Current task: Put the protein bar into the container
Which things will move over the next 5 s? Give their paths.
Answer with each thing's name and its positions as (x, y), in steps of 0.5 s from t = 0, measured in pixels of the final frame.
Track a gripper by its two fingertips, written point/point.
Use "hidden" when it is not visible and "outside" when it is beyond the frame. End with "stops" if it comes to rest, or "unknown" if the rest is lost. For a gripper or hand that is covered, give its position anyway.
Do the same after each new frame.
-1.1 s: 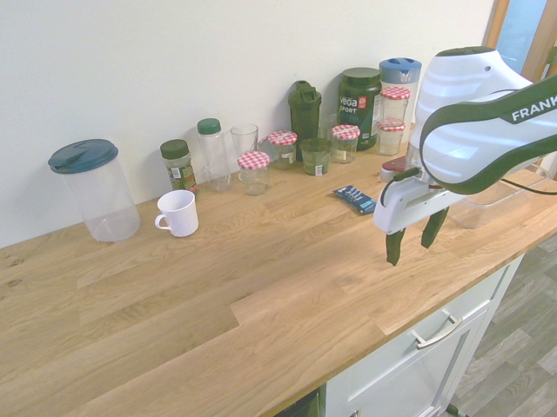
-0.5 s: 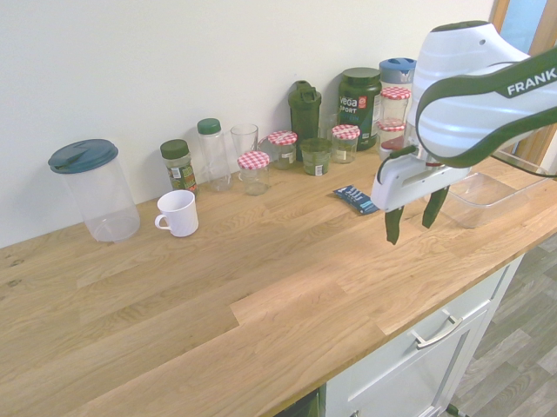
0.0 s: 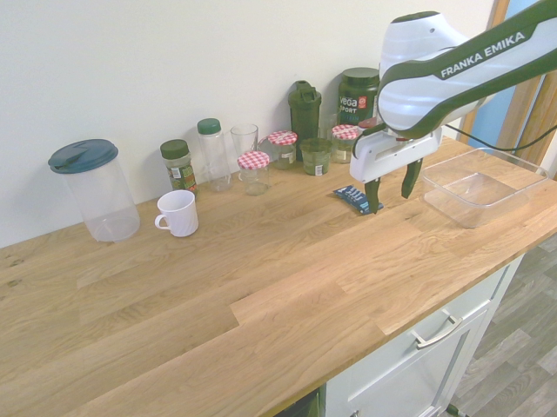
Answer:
blue protein bar: (358, 200) (358, 200) (358, 200) (358, 200) (358, 200) (358, 200) (357, 200) (357, 194) (375, 170) (420, 158) (455, 169)
robot gripper: (374, 214)/(406, 198) (362, 210)/(392, 195) (357, 208)/(385, 194) (354, 209)/(383, 194) (353, 211)/(381, 197) (355, 212)/(377, 200) (357, 210)/(373, 202) (359, 204)/(372, 197) (377, 181)/(390, 172) (423, 170)/(437, 162) (459, 182)/(473, 174)

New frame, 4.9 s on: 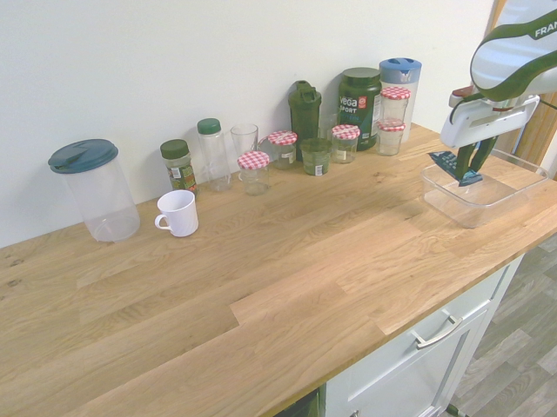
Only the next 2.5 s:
blue protein bar: (455, 169) (456, 175) (455, 180) (454, 183) (456, 188) (457, 190)
robot gripper: (459, 181)/(473, 173) (460, 187)/(473, 180) (459, 193)/(471, 186) (459, 195)/(470, 189) (461, 200)/(473, 194) (462, 202)/(473, 196)

